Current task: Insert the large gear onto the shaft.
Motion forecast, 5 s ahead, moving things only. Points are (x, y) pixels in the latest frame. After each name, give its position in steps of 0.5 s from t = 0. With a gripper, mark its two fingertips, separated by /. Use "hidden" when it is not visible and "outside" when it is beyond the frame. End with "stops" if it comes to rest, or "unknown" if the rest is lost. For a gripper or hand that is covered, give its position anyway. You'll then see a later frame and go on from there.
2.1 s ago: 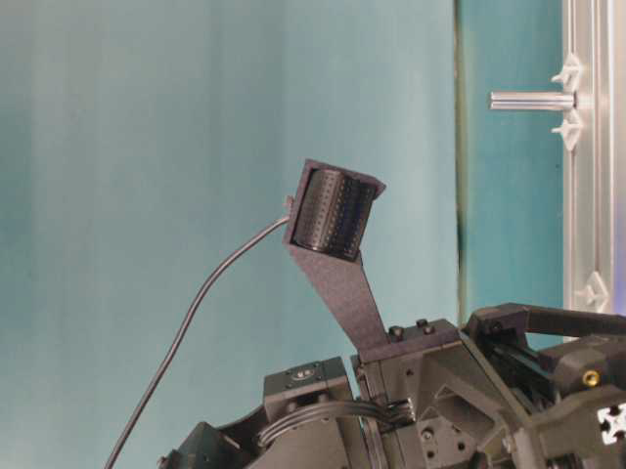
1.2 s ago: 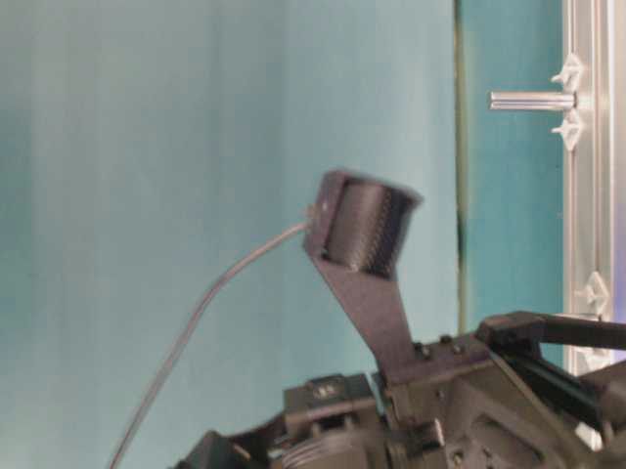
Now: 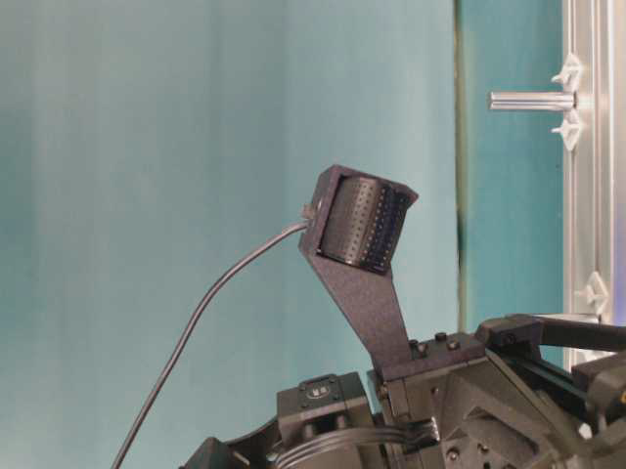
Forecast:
large blue gear: hidden hidden (620, 303) (563, 231) (506, 159) (467, 101) (469, 79) (486, 80) (494, 86) (495, 96) (495, 99)
black robot gripper: outside outside (624, 339)/(579, 298) (565, 257)/(516, 228) (504, 176)/(454, 157) (465, 109)/(416, 101) (466, 83)/(422, 80) (482, 82)/(438, 79) (489, 88)/(446, 84) (491, 99)/(447, 94) (489, 101)/(448, 97)

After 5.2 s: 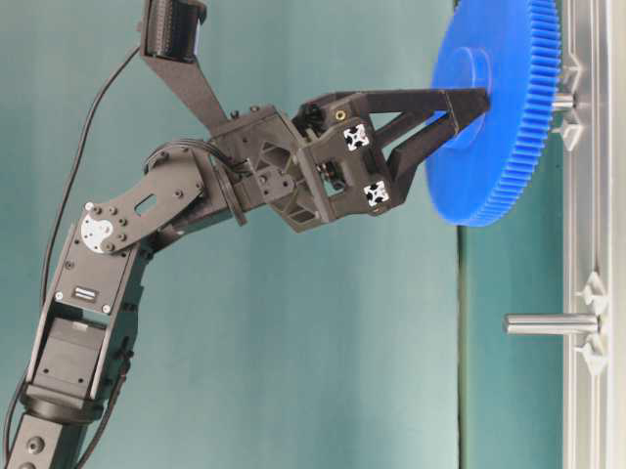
large blue gear: (494, 99) (494, 100) (492, 102) (488, 106) (487, 105) (486, 103) (487, 101) (493, 100) (518, 100) (543, 101) (559, 102)
black robot gripper: (488, 101)/(448, 98) (488, 101)/(448, 99) (489, 108)/(449, 104) (489, 117)/(451, 111) (484, 109)/(455, 105) (478, 95)/(458, 95) (478, 87)/(461, 89) (488, 80)/(464, 85) (473, 73)/(457, 76) (440, 62)/(428, 64) (369, 90)/(360, 92)

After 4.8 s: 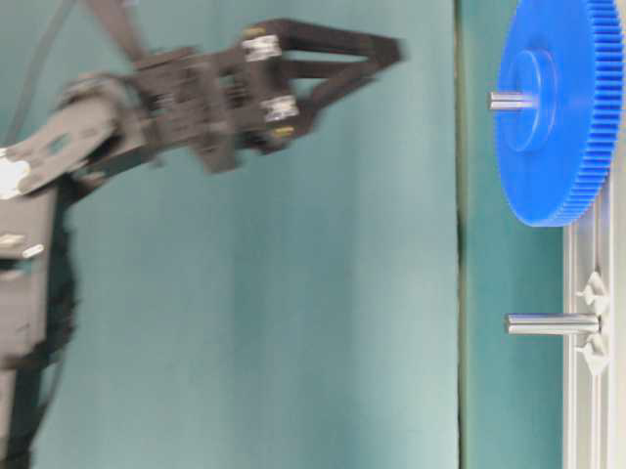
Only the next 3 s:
black robot gripper: (403, 50)/(391, 54) (319, 151)/(313, 149) (264, 259)/(259, 253) (262, 383)/(257, 363) (281, 467)/(271, 459) outside outside

